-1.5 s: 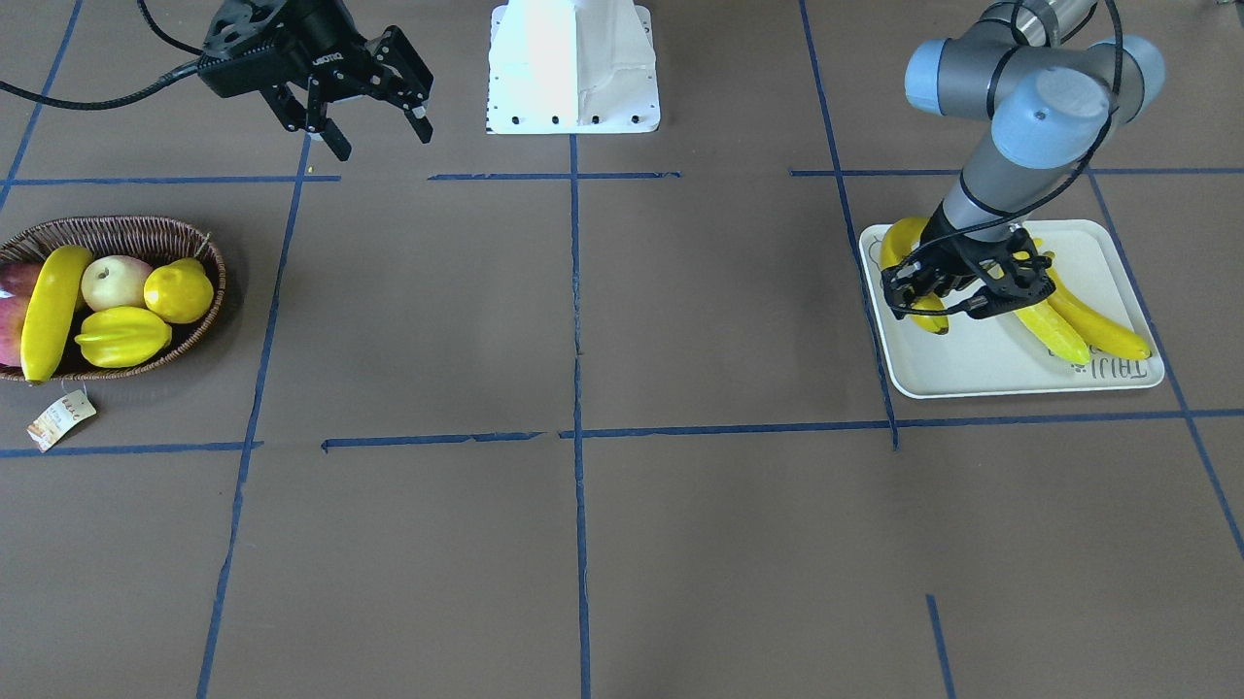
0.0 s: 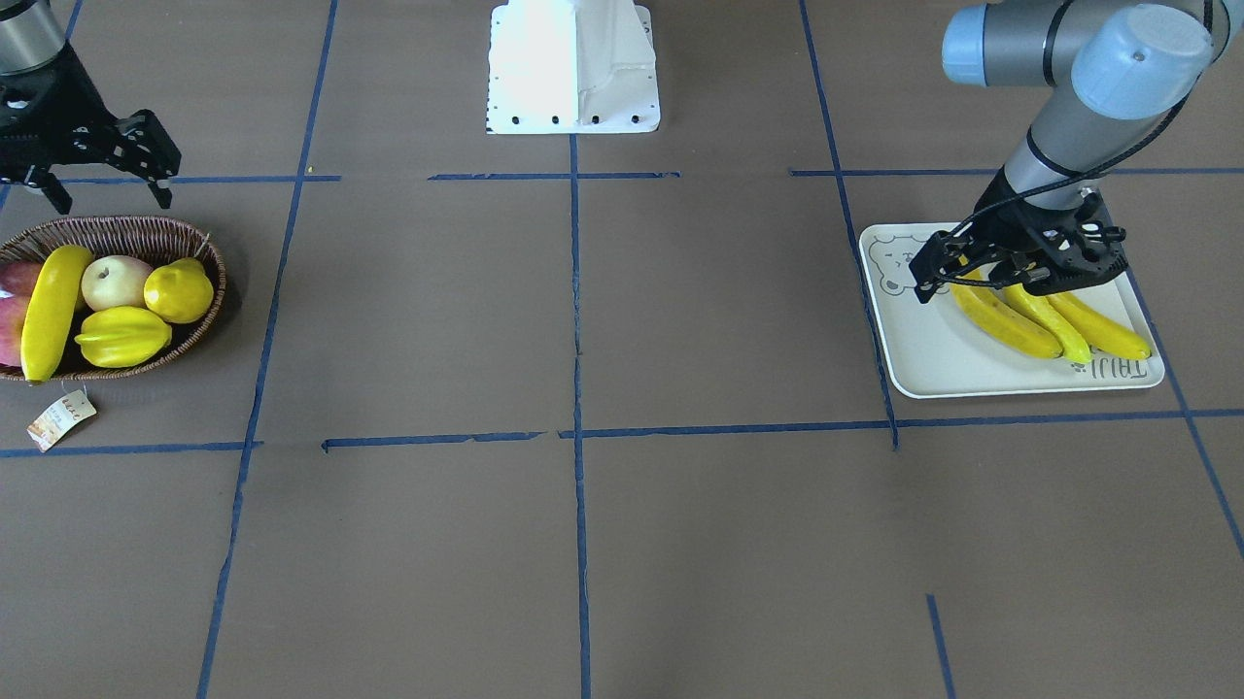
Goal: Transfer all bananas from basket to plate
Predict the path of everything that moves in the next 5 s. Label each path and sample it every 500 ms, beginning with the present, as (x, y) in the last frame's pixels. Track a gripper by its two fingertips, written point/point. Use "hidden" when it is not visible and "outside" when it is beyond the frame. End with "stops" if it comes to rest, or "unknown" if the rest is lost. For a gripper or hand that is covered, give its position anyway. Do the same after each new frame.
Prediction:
bright yellow banana: (51, 309) (51, 309) (51, 309) (51, 309) (51, 310) (51, 312) (44, 311) (28, 307) (36, 297) (132, 273) (338, 237)
robot's left gripper: (991, 285)/(923, 297) (920, 271)/(850, 287) (898, 270)/(829, 285) (897, 269)/(828, 285) (896, 268)/(827, 284) (896, 268)/(827, 284) (895, 268)/(826, 283) (895, 266)/(826, 281) (893, 265)/(823, 280) (864, 266)/(796, 279) (775, 283)/(715, 279)
robot's right gripper: (165, 204)/(72, 209) (49, 207)/outside (69, 244)/outside (93, 246)/(6, 258) (84, 252)/(19, 261) (89, 253)/(24, 262) (96, 262)/(38, 270) (78, 264)/(41, 269) (45, 237)/(3, 242) (192, 233)/(155, 243) (413, 184)/(380, 199)

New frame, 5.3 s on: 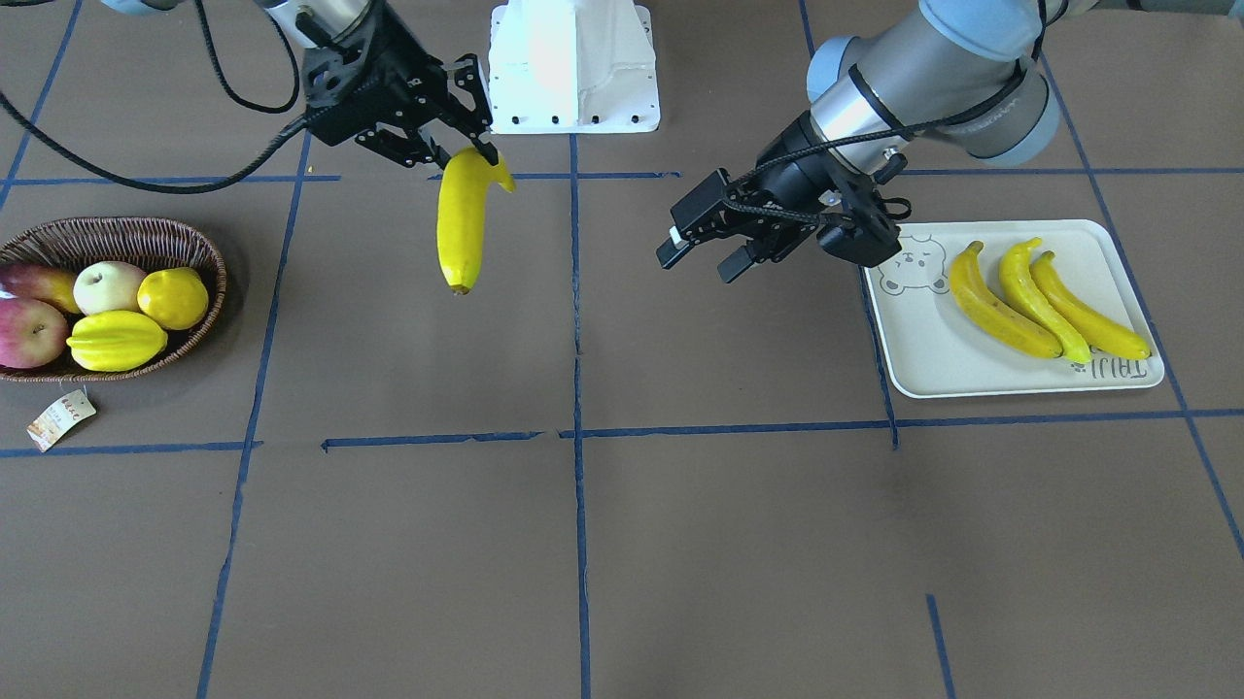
bright yellow banana: (463, 216) (517, 198) (555, 186) (560, 186) (592, 211) (637, 249) (732, 267) (846, 276) (939, 288) (941, 311) (941, 311)
robot's left gripper: (720, 276)/(664, 262) (626, 230)/(568, 205) (578, 203)/(520, 177) (563, 201)/(521, 182) (560, 207)/(535, 196) (611, 257)/(585, 252) (782, 307)/(756, 312) (910, 310)/(885, 320) (951, 302)/(927, 313) (983, 292)/(924, 317) (1048, 296)/(976, 310)
robot's right gripper: (498, 160)/(467, 177) (565, 133)/(536, 150) (579, 125)/(550, 142) (579, 124)/(550, 142) (588, 107)/(531, 143) (562, 87)/(492, 126) (497, 108)/(423, 137) (438, 149)/(360, 167) (356, 185)/(267, 199) (181, 221)/(78, 236) outside

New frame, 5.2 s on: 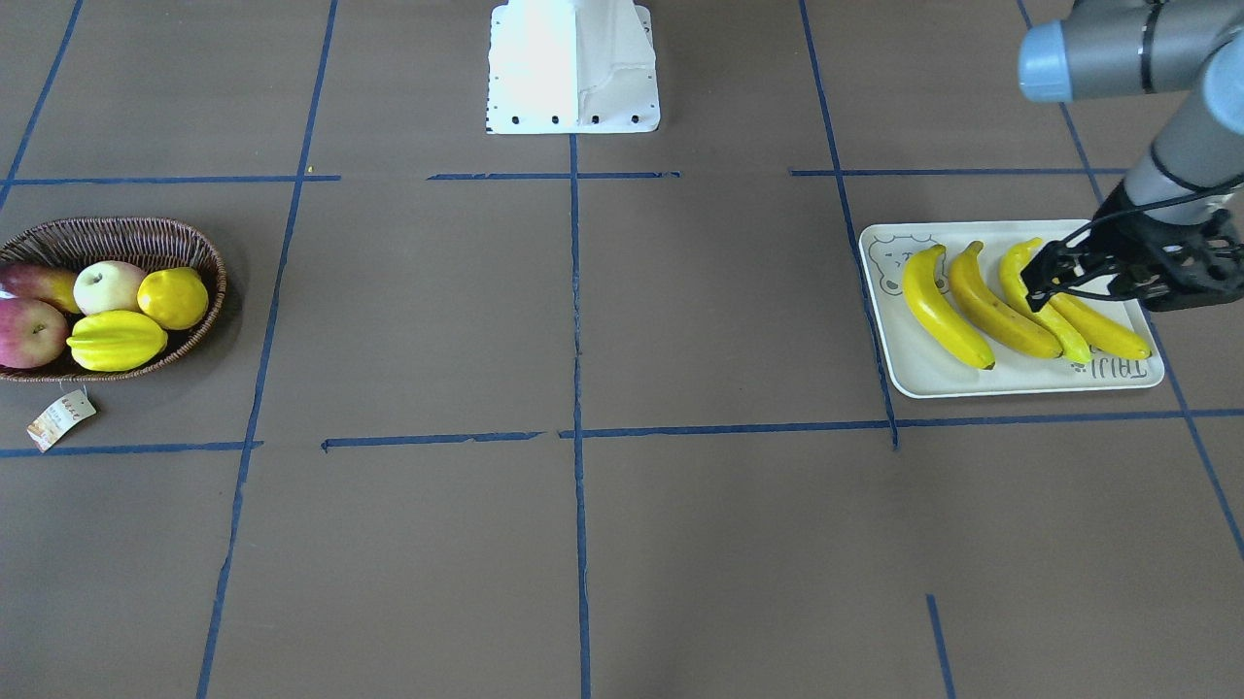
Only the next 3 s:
robot's left gripper: (1107, 295)/(1032, 305) outside/(1219, 273) outside outside outside outside outside

